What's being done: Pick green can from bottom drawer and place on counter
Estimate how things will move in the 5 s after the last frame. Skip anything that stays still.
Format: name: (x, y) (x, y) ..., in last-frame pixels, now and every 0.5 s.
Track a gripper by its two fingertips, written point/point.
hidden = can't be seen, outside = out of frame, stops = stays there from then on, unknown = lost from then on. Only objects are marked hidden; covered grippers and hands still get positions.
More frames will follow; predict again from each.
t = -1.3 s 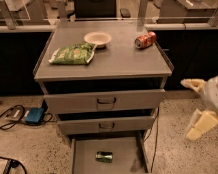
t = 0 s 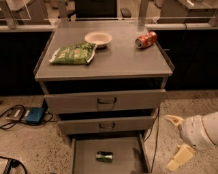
robot gripper: (169, 169)/(165, 117) (154, 171)/(156, 125) (139, 173)/(147, 132) (129, 173)/(141, 137) (128, 173)/(140, 135) (122, 172)/(134, 136) (116, 167)/(129, 135) (114, 165)/(128, 135) (113, 165)/(125, 136) (112, 165)/(122, 137) (111, 165)/(121, 138)

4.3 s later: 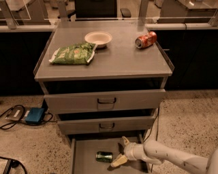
robot gripper: (112, 166)/(123, 137) (112, 165)/(122, 137) (110, 166)/(121, 139) (108, 170)/(120, 144) (107, 170)/(120, 145) (106, 169)/(119, 145) (104, 168)/(115, 144) (104, 167)/(114, 146) (105, 163)/(113, 147) (105, 160)/(112, 149) (105, 161)/(111, 149)

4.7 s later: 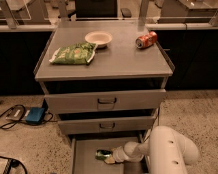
green can: (104, 155) (103, 155) (103, 155) (105, 155) (109, 156) (115, 153) (121, 146) (127, 138) (130, 132) (132, 124) (135, 108)
robot gripper: (105, 161)/(111, 149) (105, 161)/(111, 149) (104, 161)/(111, 149) (107, 161)/(113, 149) (111, 162)/(118, 149) (117, 160)/(123, 145) (123, 155)/(128, 139) (130, 147)/(133, 130) (133, 141)/(136, 124) (135, 133)/(138, 115) (137, 118)/(141, 99)

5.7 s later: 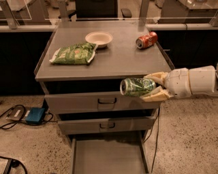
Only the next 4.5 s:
green can: (138, 87) (135, 79) (129, 65) (123, 49) (122, 47) (122, 48) (122, 51) (123, 52) (122, 53) (122, 54)
robot gripper: (141, 98)/(144, 77) (138, 90)/(141, 69) (132, 75)/(136, 56) (125, 60)/(133, 44) (123, 58)/(132, 42) (123, 59)/(132, 43) (123, 61)/(132, 45) (124, 62)/(132, 46) stops

